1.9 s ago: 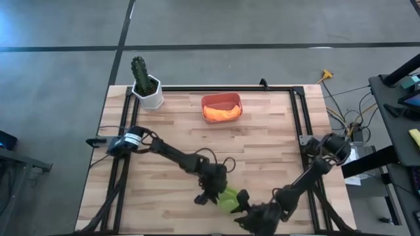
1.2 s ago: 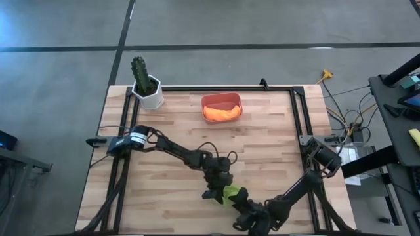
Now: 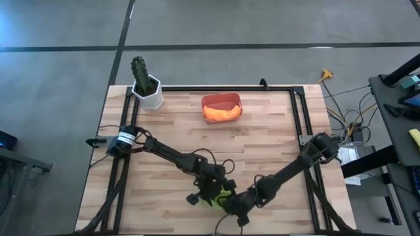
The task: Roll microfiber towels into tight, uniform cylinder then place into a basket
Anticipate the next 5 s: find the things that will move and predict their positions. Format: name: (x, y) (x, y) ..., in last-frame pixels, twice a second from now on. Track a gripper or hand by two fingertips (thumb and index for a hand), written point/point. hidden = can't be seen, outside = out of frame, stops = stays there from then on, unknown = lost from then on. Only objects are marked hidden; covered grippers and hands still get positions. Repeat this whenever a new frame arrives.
green microfiber towel: (217, 197) (219, 195) (223, 197) (225, 196) (226, 195) (228, 195) (229, 195) (230, 195) (231, 196) stops
robot's left gripper: (210, 207)/(209, 207) (208, 200)/(208, 200) (206, 197)/(206, 197) (210, 211)/(210, 211) (221, 200)/(221, 200) (227, 190)/(227, 191) (227, 193)/(227, 193) (226, 188)/(226, 189) (225, 195)/(225, 195) stops
robot's right gripper: (228, 212)/(228, 211) (229, 209)/(229, 208) (235, 207)/(234, 207) (233, 203)/(233, 203) (232, 202)/(232, 202) (233, 203)/(233, 203) (233, 204)/(233, 203) (233, 205)/(233, 204) (234, 206)/(234, 205) (243, 202)/(243, 192) (243, 206)/(248, 196)

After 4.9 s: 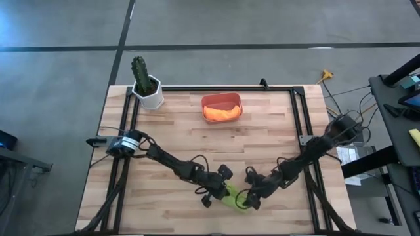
green microfiber towel: (234, 197) (232, 197) (228, 196) (224, 194) (221, 176) (220, 128) (220, 102) stops
human hand: outside outside outside outside outside outside (253, 224)/(261, 220) (250, 221)/(258, 219) (246, 218)/(256, 218) (246, 219)/(257, 219) (250, 218)/(261, 221)
robot's left gripper: (226, 195)/(226, 195) (227, 194)/(227, 195) (227, 194)/(227, 195) (223, 194)/(223, 194) (209, 176)/(209, 176) (195, 166)/(195, 167) (200, 148)/(200, 148) (202, 135)/(202, 136) stops
robot's right gripper: (243, 202)/(247, 192) (235, 210)/(240, 201) (234, 206)/(238, 196) (232, 201)/(232, 198) (233, 189)/(233, 188) (226, 134)/(226, 133) (228, 97)/(228, 97) (228, 107)/(228, 105) (229, 106)/(228, 99) (226, 109)/(225, 103) (227, 109)/(227, 100)

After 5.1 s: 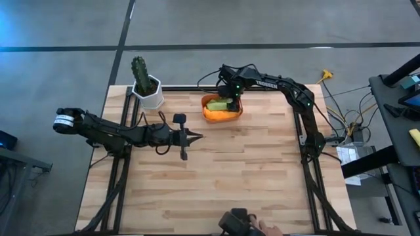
green microfiber towel: (220, 105) (220, 104) (219, 104) (218, 103) (218, 103) (219, 104) (247, 101) (265, 98) (270, 97) (274, 96) (274, 96)
red-orange plastic basket: (222, 108) (222, 108) (220, 107) (218, 106) (217, 106) (219, 107) (246, 104) (265, 101) (271, 99) (275, 98) (275, 98)
orange microfiber towel: (222, 113) (222, 113) (220, 113) (217, 112) (216, 112) (218, 113) (246, 110) (265, 107) (270, 105) (274, 104) (274, 104)
human hand: (251, 217)/(261, 222) (255, 218)/(263, 224) (252, 219)/(260, 223) (250, 221)/(257, 222) (249, 222)/(256, 221) (251, 222)/(259, 220) (278, 217)/(285, 213) (297, 212)/(303, 208) (302, 209)/(311, 204) (306, 206)/(317, 201) outside
robot's right gripper: (228, 108)/(228, 98) (229, 104)/(230, 92) (227, 100)/(227, 94) (227, 98)/(227, 98) (225, 98)/(225, 98) (226, 97)/(226, 97) (254, 91)/(254, 91) (276, 90)/(276, 89) (281, 86)/(281, 86) (280, 88)/(280, 86) (282, 80)/(286, 71)

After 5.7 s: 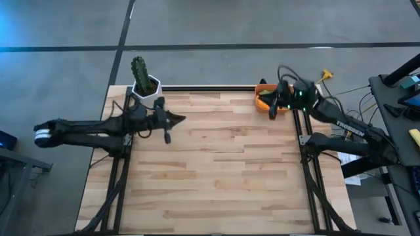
robot's left gripper: (187, 118)/(187, 118) (170, 122)/(170, 122) (167, 125)/(167, 125) (168, 127)/(168, 127) stops
robot's right gripper: (258, 94)/(259, 92) (261, 112)/(261, 112) (260, 122)/(260, 122) (258, 127)/(258, 127) (258, 130)/(258, 130) (259, 133)/(259, 133) (267, 134)/(267, 134) stops

